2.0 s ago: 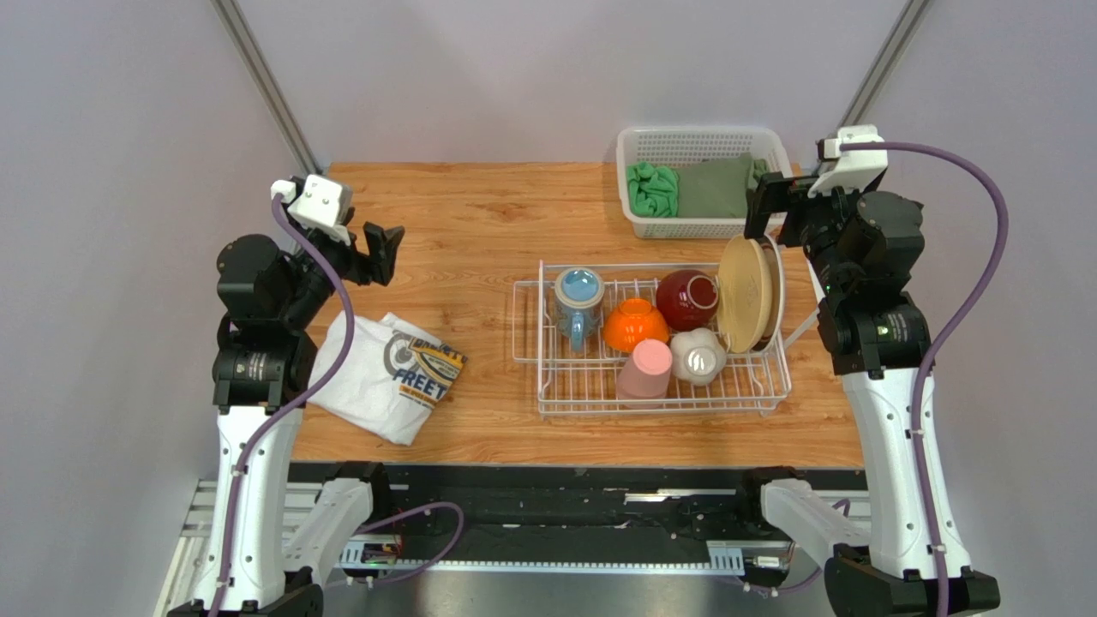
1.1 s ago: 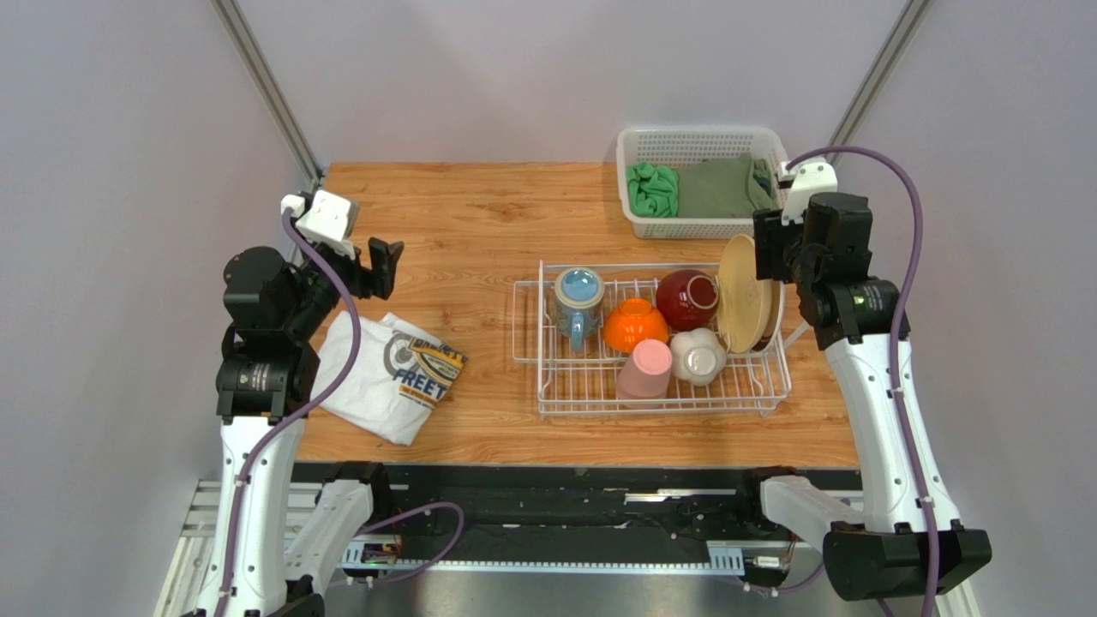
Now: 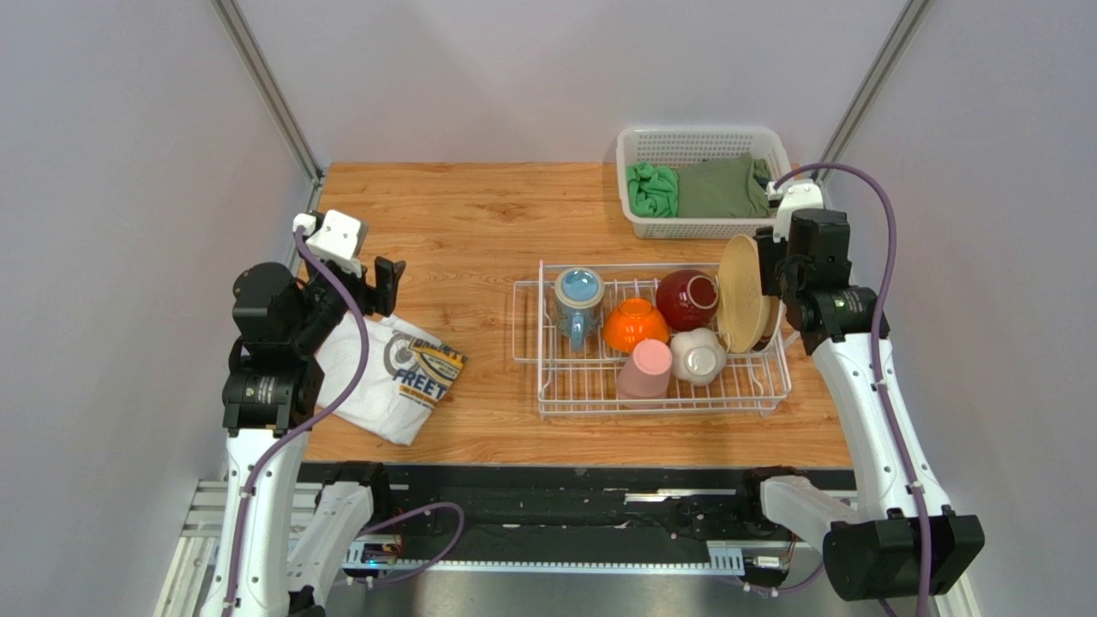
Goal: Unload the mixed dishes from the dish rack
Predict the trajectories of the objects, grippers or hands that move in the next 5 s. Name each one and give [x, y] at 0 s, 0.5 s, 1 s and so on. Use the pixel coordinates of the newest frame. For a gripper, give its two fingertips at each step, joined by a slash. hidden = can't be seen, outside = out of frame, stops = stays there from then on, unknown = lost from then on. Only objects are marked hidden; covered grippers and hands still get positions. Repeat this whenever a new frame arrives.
white plate with green and red rim: [764, 295] [764, 295] [764, 295] [773, 280] [781, 237] [736, 205] [622, 255] [588, 284] [579, 287] [575, 275] [566, 263]
robot's left gripper: [356, 242]/[402, 261] [355, 244]/[401, 262] [355, 245]/[400, 263] [355, 241]/[400, 259] [368, 241]/[409, 262] [418, 223]/[448, 261] [455, 210]/[473, 253] [509, 238]/[515, 285] [535, 259]/[536, 283] [538, 263]/[539, 265] [531, 245]/[532, 247]
robot's right gripper: [774, 270]/[798, 267] [773, 274]/[791, 272] [779, 274]/[782, 273] [791, 254]/[795, 253] [821, 205]/[826, 204] [739, 181]/[743, 178] [628, 230]/[630, 225] [596, 256]/[598, 252] [587, 260]/[589, 256] [585, 252]/[587, 248] [573, 279]/[597, 225]

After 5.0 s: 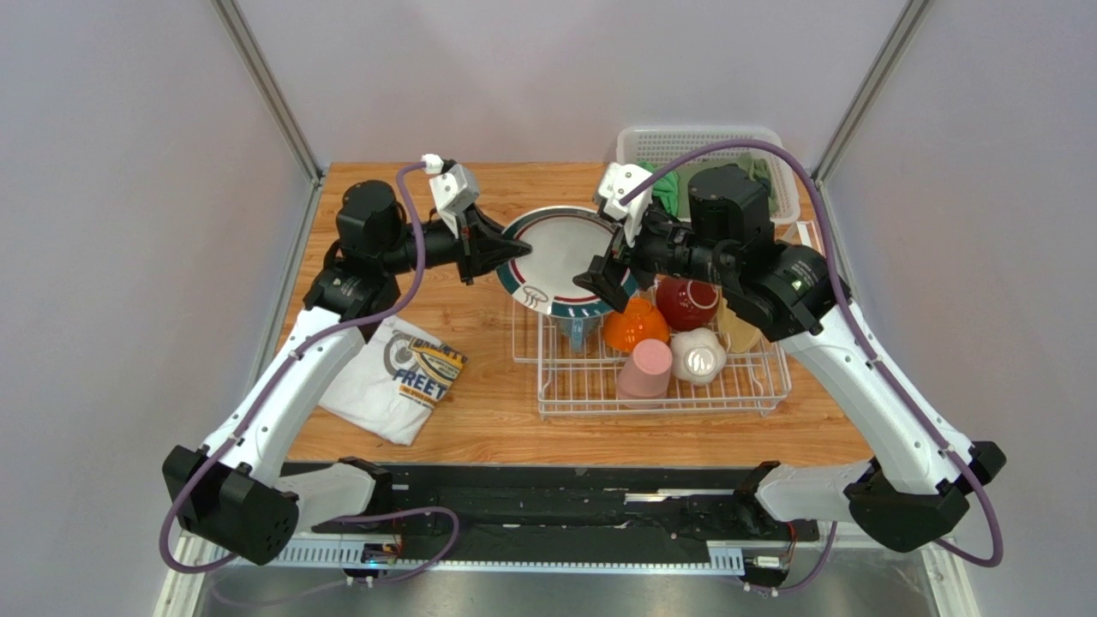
white plate with green and red rim: [566, 262] [506, 191] [491, 187] [502, 188] [517, 202] [526, 210] [525, 216] stops
robot's left gripper: [529, 242]/[529, 244] [465, 191]/[466, 192] [459, 193]/[460, 193] [469, 199]/[469, 198] [488, 212]/[489, 212] [499, 215]/[499, 215] [500, 223]/[501, 223] [501, 226]/[502, 225] [498, 232]/[505, 225] [488, 235]/[506, 223] [477, 240]/[498, 228]
robot's right gripper: [575, 278]/[600, 223] [619, 250]/[664, 199] [646, 252]/[698, 212] [646, 251]/[695, 214] [645, 261]/[692, 225] [650, 266]/[697, 231] [665, 263]/[715, 231] [688, 259]/[742, 232] [719, 256]/[775, 234] [729, 272]/[782, 252] [739, 280]/[775, 266]

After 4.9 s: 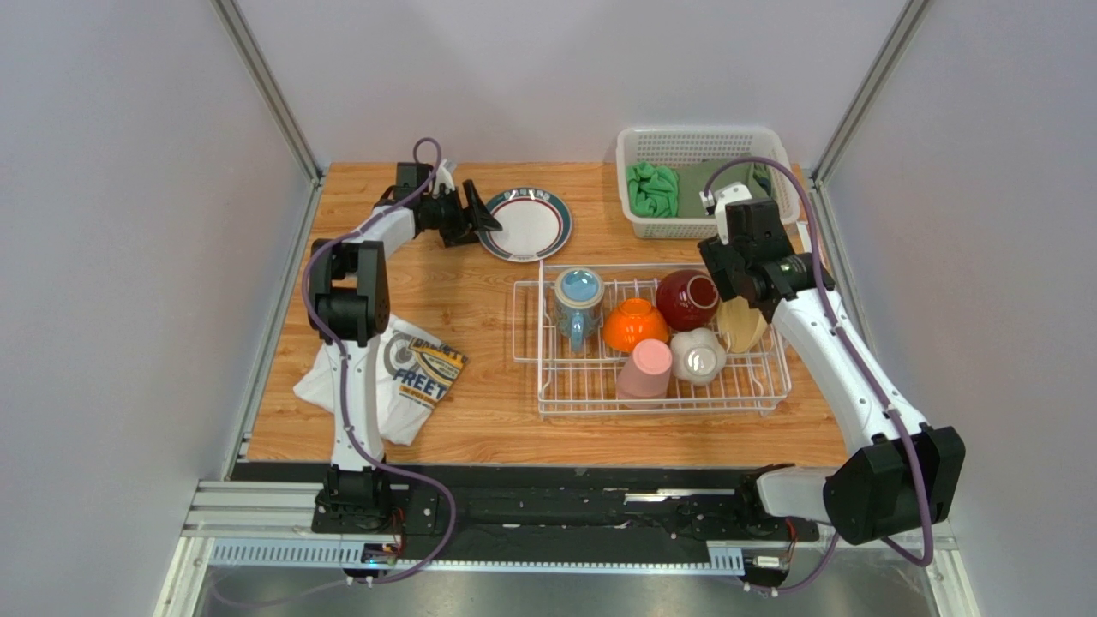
yellow plate: [740, 295] [740, 295] [752, 276] [739, 233] [662, 230] [608, 260] [599, 263] [603, 260] [566, 191] [533, 162] [532, 190]
robot's left gripper: [479, 238]/[500, 227] [465, 239]/[490, 231] [459, 235]/[485, 227] [473, 199]/[493, 201] [517, 187]/[529, 213] [549, 205]/[558, 235] [570, 234]/[571, 237] [573, 237]/[574, 240] [531, 182]/[533, 183] [502, 168]/[504, 167] [505, 207]/[507, 206]
robot's right gripper: [736, 281]/[778, 265] [754, 272]/[767, 267] [771, 244]/[778, 241] [759, 199]/[767, 196] [671, 191]/[677, 186] [617, 219]/[622, 213] [605, 224]/[609, 218] [593, 235]/[613, 208] [618, 226]/[662, 186] [635, 236]/[681, 199] [640, 253]/[682, 217]

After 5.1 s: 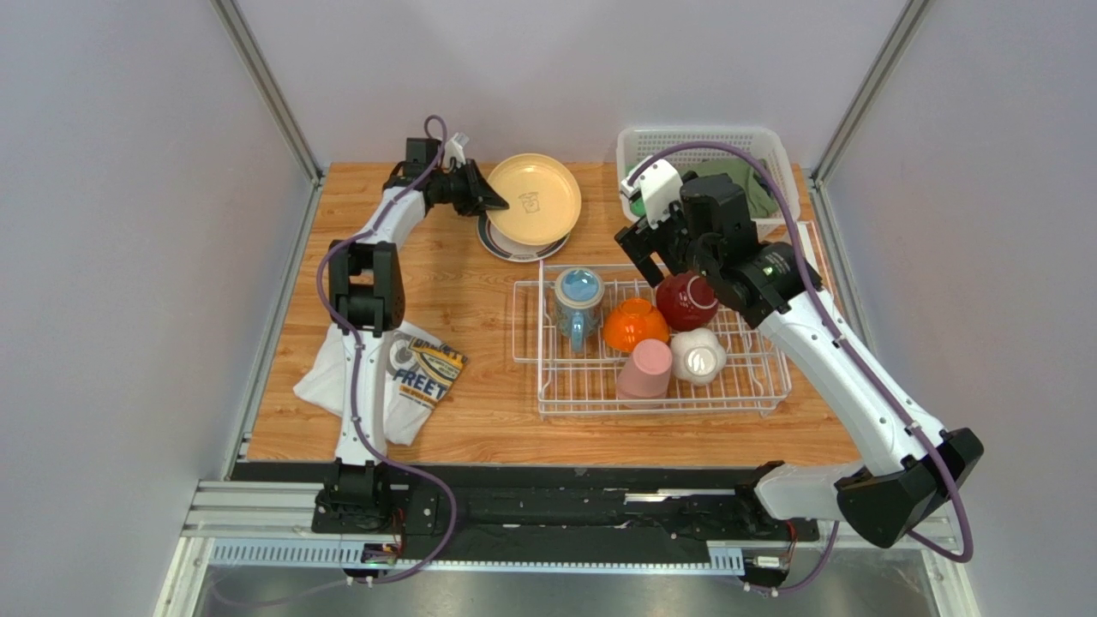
yellow plate: [531, 199] [528, 206] [525, 209] [521, 212] [515, 215] stops
robot's left gripper: [505, 207]/[507, 205] [501, 212]/[503, 211] [495, 217]/[501, 213] [488, 222]/[499, 216] [478, 223]/[492, 217] [467, 220]/[484, 215] [467, 210]/[485, 208] [470, 216]/[488, 215] [467, 217]/[486, 215] stops
robot's right gripper: [642, 254]/[684, 218] [656, 261]/[699, 227] [660, 265]/[704, 231] [661, 267]/[705, 234] [664, 277]/[707, 243] [665, 280]/[708, 246] [677, 276]/[722, 245] [690, 281]/[735, 252] [692, 289]/[736, 259] stops

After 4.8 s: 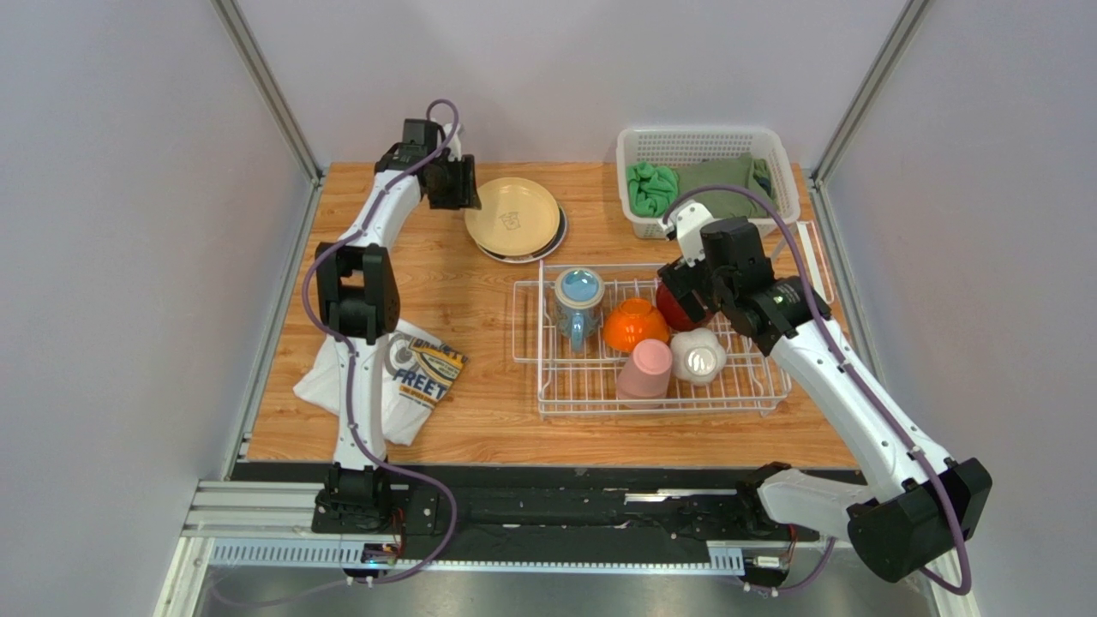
robot's left gripper: [462, 207]/[482, 206] [464, 213]/[483, 213] [469, 216]/[489, 215] [470, 222]/[494, 220] [451, 206]/[486, 206] [441, 218]/[478, 224] [437, 219]/[472, 234] [436, 235]/[470, 252] [431, 239]/[466, 257] stops
robot's right gripper: [695, 295]/[739, 266] [696, 295]/[740, 266] [696, 296]/[740, 267] [698, 298]/[742, 270] [697, 305]/[741, 277] [691, 310]/[735, 281] [687, 324]/[729, 290] [664, 360]/[694, 322] [643, 373]/[669, 335] [636, 377]/[660, 340] [642, 374]/[661, 344]

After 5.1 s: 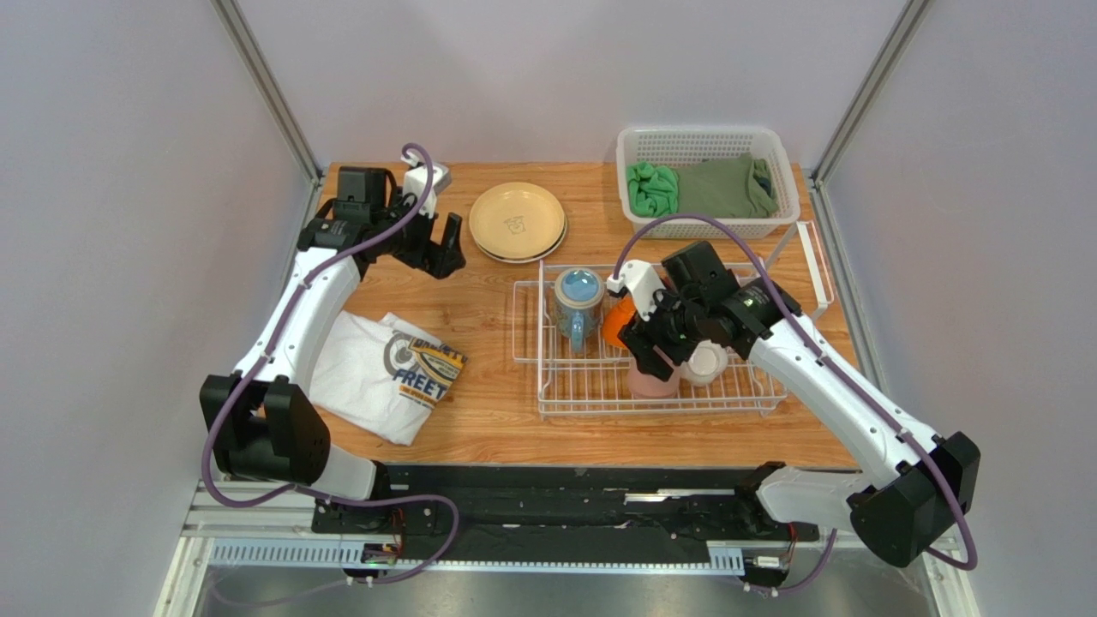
pink cup: [655, 368] [645, 319] [612, 268] [596, 246] [600, 243] [598, 247] [588, 244] [533, 216] [445, 168] [381, 177] [369, 191]
robot's left gripper: [430, 243]/[465, 262] [461, 236]/[487, 256] [533, 235]/[538, 256] [572, 241]/[564, 256] [575, 261]/[570, 266] [565, 270]/[565, 270] [557, 267]/[557, 267] [513, 220]/[513, 220] [429, 181]/[429, 181] [374, 184]/[374, 184] [375, 194]/[375, 194]
robot's right gripper: [642, 368]/[661, 337] [633, 315]/[654, 281] [607, 270]/[630, 234] [590, 252]/[611, 214] [594, 251]/[616, 211] [598, 260]/[619, 220] [593, 264]/[615, 224] [595, 278]/[623, 237] [612, 281]/[644, 243] [628, 289]/[662, 255] [628, 299]/[661, 265]

